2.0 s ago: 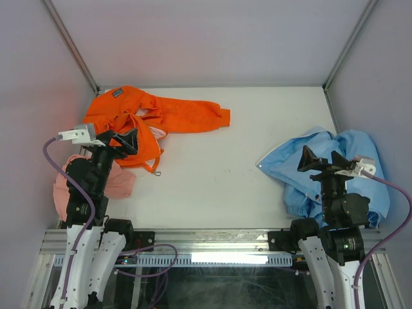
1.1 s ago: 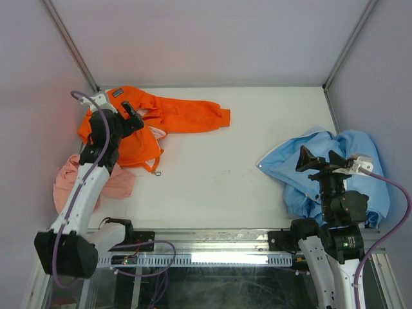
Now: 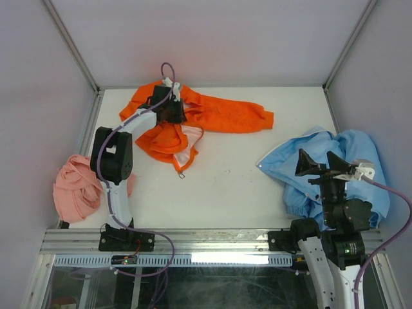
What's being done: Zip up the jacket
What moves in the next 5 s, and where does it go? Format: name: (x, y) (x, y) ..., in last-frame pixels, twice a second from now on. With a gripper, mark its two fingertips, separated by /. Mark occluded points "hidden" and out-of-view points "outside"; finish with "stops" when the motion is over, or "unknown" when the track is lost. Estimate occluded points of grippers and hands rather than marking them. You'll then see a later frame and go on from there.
orange jacket: (187, 121) (210, 131) (212, 131) (211, 131) (210, 123) (212, 102) (217, 122) (216, 131) (215, 133) (214, 131) (214, 130)
robot's left gripper: (183, 119)/(186, 120) (195, 119)/(201, 118) (181, 138)/(195, 136) (196, 143)/(203, 142) (157, 89)/(158, 89) (133, 55)/(135, 55) (175, 150)/(177, 149) (196, 159)/(210, 158) (185, 167)/(199, 167) (193, 165)/(204, 164) (182, 161)/(198, 160)
robot's right gripper: (301, 149)/(327, 151) (265, 145)/(285, 142) (225, 155)/(239, 153) (213, 156)/(219, 157) (256, 99)/(256, 99) (283, 52)/(283, 52) (236, 149)/(236, 149) (212, 149)/(218, 148) (229, 175)/(240, 172) (222, 170)/(232, 168) (224, 155)/(236, 153)

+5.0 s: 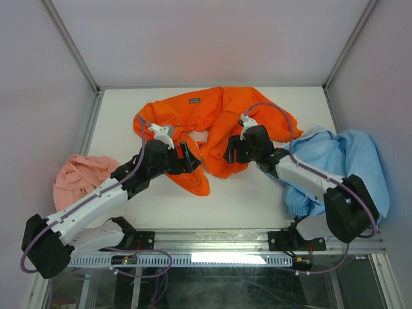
robot's left gripper: (184, 163)/(200, 162) (208, 178)/(225, 177) (218, 166)/(227, 164) (215, 156)/(215, 156) (217, 150)/(217, 150) (219, 150)/(219, 151) (208, 146)/(219, 148) (209, 157)/(219, 162) (217, 163)/(218, 164) (215, 159)/(215, 159) (218, 161)/(218, 161)
robot's right gripper: (225, 156)/(237, 154) (234, 161)/(248, 160) (236, 161)/(250, 160) (229, 166)/(244, 161) (219, 167)/(233, 155) (219, 163)/(221, 161) (219, 163)/(219, 163) (217, 165)/(217, 165) (219, 165)/(219, 165) (222, 166)/(227, 159) (218, 171)/(225, 161)

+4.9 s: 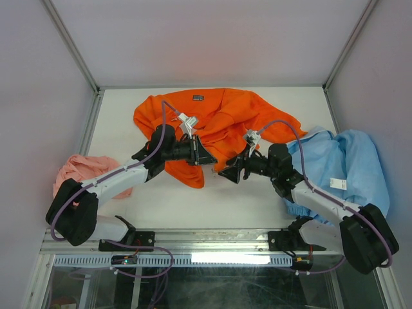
robot's left gripper: (217, 160)/(217, 160) (218, 162)/(218, 162) (219, 162)/(219, 162) (219, 161)/(219, 161) (218, 161)/(219, 161) (200, 163)/(207, 163) (196, 179)/(206, 180) (194, 180)/(204, 181) (194, 180)/(202, 181) (191, 185)/(198, 186) (190, 182)/(198, 183)
robot's right gripper: (219, 172)/(226, 163) (216, 170)/(221, 160) (215, 172)/(217, 166) (215, 171)/(216, 169) (216, 168)/(216, 168) (219, 165)/(219, 165) (224, 168)/(224, 168) stops

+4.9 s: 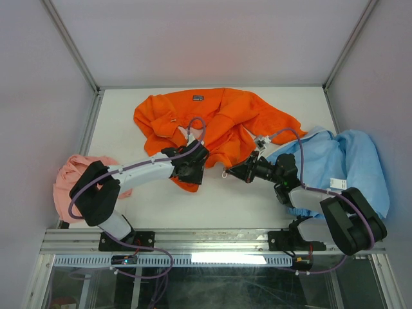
robot's left gripper: (190, 181)/(199, 183) (188, 185)/(194, 186) (192, 184)/(192, 184) (199, 165)/(199, 165) (202, 154)/(202, 154) (200, 148)/(200, 148) (200, 147)/(201, 147) (200, 147)/(200, 147) (201, 147)/(201, 147) (201, 148)/(201, 148) (201, 151)/(202, 151)
robot's right gripper: (227, 169)/(227, 169) (227, 169)/(227, 169) (226, 169)/(226, 169) (224, 165)/(224, 165) (213, 161)/(213, 161) (209, 160)/(209, 160) (208, 158)/(208, 158) (208, 157)/(208, 157) stops

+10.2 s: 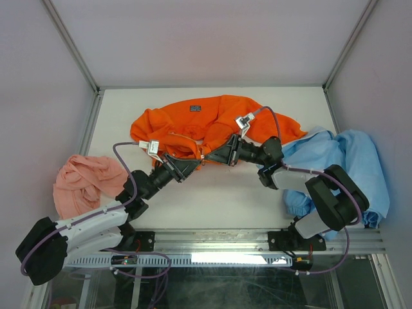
robot's left gripper: (201, 160)/(201, 160) (203, 166)/(203, 166) (203, 172)/(203, 172) (203, 172)/(204, 172) (203, 172)/(204, 172) (203, 174)/(204, 174) (204, 174)/(204, 174) (204, 174)/(204, 174) (204, 175)/(204, 175) (204, 176)/(204, 176) (204, 184)/(204, 184)
robot's right gripper: (205, 155)/(205, 155) (211, 152)/(214, 149) (215, 175)/(222, 159) (206, 188)/(211, 173) (208, 175)/(211, 169) (210, 175)/(212, 171) (214, 178)/(216, 172) (213, 177)/(215, 172) (214, 175)/(214, 173) (213, 171)/(213, 171) (212, 157)/(212, 157)

